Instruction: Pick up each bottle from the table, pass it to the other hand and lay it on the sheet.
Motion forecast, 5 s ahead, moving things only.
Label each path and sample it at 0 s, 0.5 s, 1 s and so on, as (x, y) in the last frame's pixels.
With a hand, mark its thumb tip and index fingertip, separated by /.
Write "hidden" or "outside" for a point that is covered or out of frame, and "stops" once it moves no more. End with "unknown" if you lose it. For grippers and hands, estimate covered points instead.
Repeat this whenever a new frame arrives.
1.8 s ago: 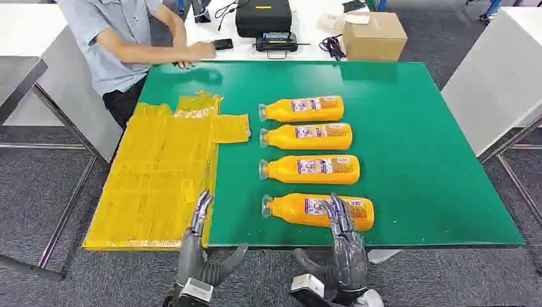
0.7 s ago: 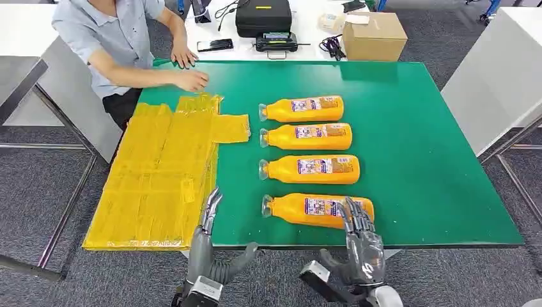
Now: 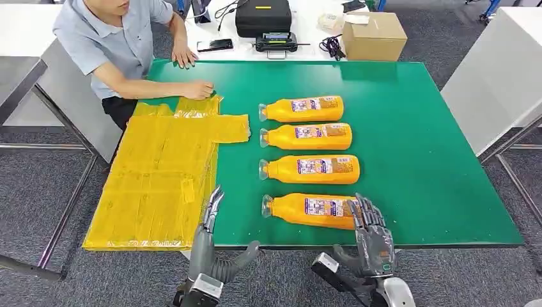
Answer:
orange detergent bottle: (321, 210) (320, 209) (318, 204) (318, 204) (320, 204) (314, 206) (306, 192) (297, 177) (272, 178) (242, 189) (227, 196)
left robot hand: (257, 243)/(223, 193) (260, 243)/(227, 191) (263, 244)/(232, 192) (265, 245)/(235, 193) (266, 246)/(236, 193) (265, 243)/(233, 189) (257, 236)/(236, 198) (249, 229)/(239, 207) (252, 226)/(244, 207) (255, 221)/(242, 194) (248, 212)/(231, 178)
right robot hand: (335, 246)/(348, 200) (332, 231)/(340, 185) (329, 224)/(336, 180) (328, 223)/(334, 184) (331, 222)/(335, 188) (329, 225)/(330, 192) (317, 215)/(324, 181) (305, 206)/(318, 170) (285, 209)/(296, 173) (263, 221)/(266, 183) (251, 229)/(251, 188)

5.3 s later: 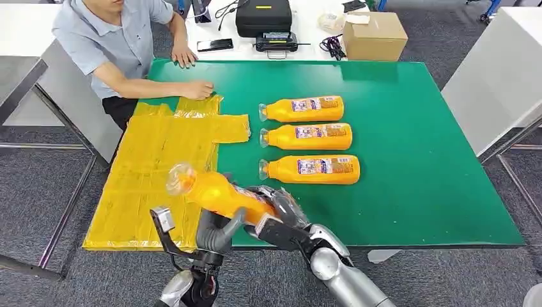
orange detergent bottle: (223, 196) (217, 191) (209, 184) (204, 184) (188, 183) (178, 182) (178, 181) (180, 178) stops
orange detergent bottle: (312, 170) (312, 170) (312, 170) (312, 170) (312, 170) (312, 170) (312, 170) (312, 170) (312, 170) (317, 176) (328, 190)
left robot hand: (243, 209)/(229, 176) (238, 204)/(219, 171) (229, 197)/(210, 164) (210, 203)/(209, 165) (202, 197)/(197, 165) (197, 193)/(191, 160) (198, 191)/(193, 154) (199, 184)/(197, 144) (201, 172)/(204, 128) (212, 183)/(204, 135) (233, 215)/(198, 160)
right robot hand: (246, 228)/(248, 187) (247, 238)/(248, 182) (256, 239)/(261, 184) (284, 233)/(298, 178) (285, 229)/(297, 175) (286, 227)/(296, 173) (286, 226)/(296, 172) (286, 225)/(297, 170) (285, 223)/(294, 169) (300, 225)/(309, 173) (337, 226)/(342, 178)
human hand on the left: (210, 84)/(213, 89) (210, 84)/(213, 89) (209, 84)/(213, 89) (209, 84)/(213, 89) (209, 84)/(213, 89) (209, 84)/(213, 89) (210, 85)/(213, 90) (210, 84)/(213, 90) (216, 90)/(221, 96) (239, 114)/(243, 125) (274, 152)/(275, 170)

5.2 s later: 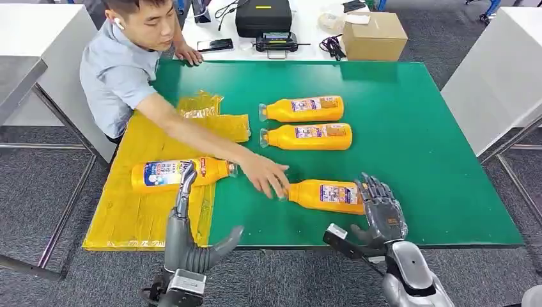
orange detergent bottle: (182, 174) (174, 137) (177, 98) stops
orange detergent bottle: (332, 196) (333, 195) (332, 187) (336, 183) (325, 179) (314, 169) (297, 151) (263, 155) (237, 159) (236, 161) (235, 163)
left robot hand: (241, 228)/(196, 170) (248, 228)/(205, 170) (260, 231)/(221, 172) (269, 236)/(235, 174) (250, 218)/(215, 172) (235, 204)/(205, 172) (249, 207)/(232, 175) (259, 195)/(240, 158) (253, 177)/(229, 136) stops
right robot hand: (351, 226)/(356, 181) (352, 215)/(362, 172) (347, 204)/(355, 163) (351, 200)/(354, 170) (340, 203)/(345, 170) (328, 201)/(334, 164) (309, 187)/(315, 149) (280, 191)/(283, 149) (258, 195)/(261, 150) (263, 194)/(265, 145) (267, 192)/(269, 140)
human hand on the left: (288, 167)/(288, 188) (181, 121)/(180, 140) (182, 54)/(184, 65) (217, 67)/(224, 70) stops
human hand on the right: (178, 57)/(191, 65) (177, 57)/(191, 65) (179, 54)/(191, 62) (178, 53)/(190, 61) (167, 55)/(177, 63) (156, 58)/(163, 65) (152, 58)/(154, 63) stops

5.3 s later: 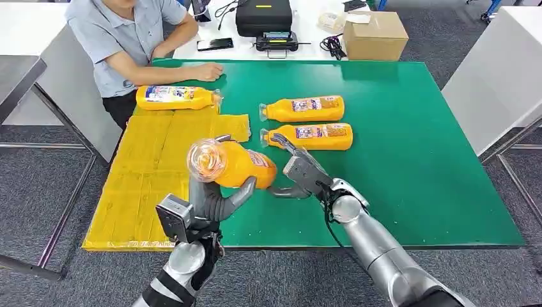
orange detergent bottle: (234, 165) (210, 170) (186, 175) (172, 177) (171, 175) (170, 174) (169, 173) (169, 173) (169, 173) (167, 173) (162, 119)
orange detergent bottle: (308, 137) (308, 137) (308, 137) (308, 137) (308, 137) (308, 137) (308, 137) (321, 149) (343, 169) (350, 172) (351, 172)
left robot hand: (253, 179)/(229, 137) (233, 185)/(217, 146) (212, 191)/(205, 156) (200, 193)/(199, 160) (201, 189)/(200, 155) (205, 186)/(204, 153) (225, 197)/(216, 157) (248, 219)/(222, 166) (253, 223)/(223, 168) (259, 225)/(230, 170) (259, 224)/(232, 169)
right robot hand: (269, 191)/(272, 137) (273, 193)/(280, 141) (277, 196)/(289, 146) (278, 198)/(292, 149) (274, 200)/(287, 151) (274, 201)/(287, 152) (308, 199)/(321, 152) (356, 192)/(368, 151) (351, 183)/(359, 145) (340, 180)/(343, 141) (369, 194)/(366, 155)
human hand on the left: (216, 64)/(223, 68) (216, 64)/(223, 68) (217, 64)/(223, 68) (217, 65)/(224, 68) (217, 65)/(224, 69) (217, 65)/(224, 68) (227, 72)/(236, 78) (266, 109)/(277, 120) (268, 151)/(274, 166) (187, 154)/(185, 184) (175, 75)/(177, 92)

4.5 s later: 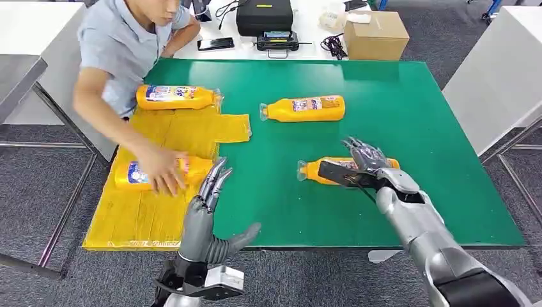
orange detergent bottle: (167, 173) (162, 119) stops
orange detergent bottle: (350, 172) (351, 172) (354, 176) (346, 176) (327, 184) (320, 164) (277, 184) (260, 185) (252, 187) (248, 183) (241, 180)
left robot hand: (259, 225)/(230, 170) (259, 224)/(232, 169) (260, 226)/(234, 170) (261, 227)/(235, 172) (254, 222)/(215, 165) (240, 215)/(215, 181) (269, 230)/(243, 191) (277, 222)/(249, 178) (270, 211)/(248, 155) (266, 200)/(242, 150) (260, 198)/(235, 151)
right robot hand: (340, 180)/(343, 141) (369, 194)/(366, 155) (383, 199)/(380, 159) (371, 199)/(372, 164) (348, 213)/(351, 176) (330, 198)/(345, 159) (295, 217)/(298, 173) (280, 218)/(282, 173) (276, 219)/(275, 175) (270, 219)/(269, 172) (270, 219)/(266, 166)
human hand on the left: (187, 154)/(185, 184) (175, 75)/(177, 92) (213, 59)/(218, 65) (218, 65)/(223, 70) (219, 65)/(224, 70) (240, 53)/(246, 59) (235, 63)/(241, 66) (234, 65)/(240, 69) stops

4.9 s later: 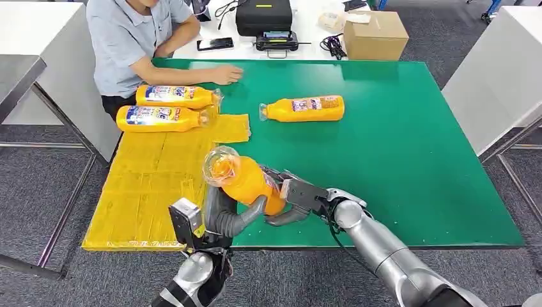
orange detergent bottle: (246, 181) (225, 180) (205, 179) (173, 182) (172, 188) (175, 188) (178, 187) stops
orange detergent bottle: (304, 109) (304, 109) (304, 109) (304, 109) (304, 109) (304, 109) (304, 109) (304, 109) (304, 109) (307, 122) (321, 184)
left robot hand: (264, 198)/(237, 150) (241, 199)/(227, 154) (218, 200)/(218, 159) (195, 195)/(192, 161) (194, 202)/(194, 164) (198, 201)/(198, 162) (202, 198)/(202, 159) (210, 191)/(211, 149) (219, 184)/(221, 138) (246, 206)/(215, 155) (241, 217)/(207, 176)
right robot hand: (267, 220)/(261, 167) (284, 214)/(288, 163) (301, 208)/(315, 159) (300, 215)/(318, 167) (296, 215)/(314, 167) (294, 214)/(312, 167) (293, 214)/(310, 166) (290, 212)/(307, 165) (287, 210)/(305, 164) (302, 212)/(328, 170) (319, 213)/(341, 170)
human hand on the left: (236, 67)/(243, 71) (236, 67)/(243, 71) (236, 67)/(243, 71) (236, 67)/(243, 71) (236, 67)/(243, 71) (237, 68)/(244, 72) (238, 70)/(245, 74) (249, 85)/(259, 87) (259, 101)/(273, 100) (270, 114)/(274, 125) (278, 170)/(282, 185)

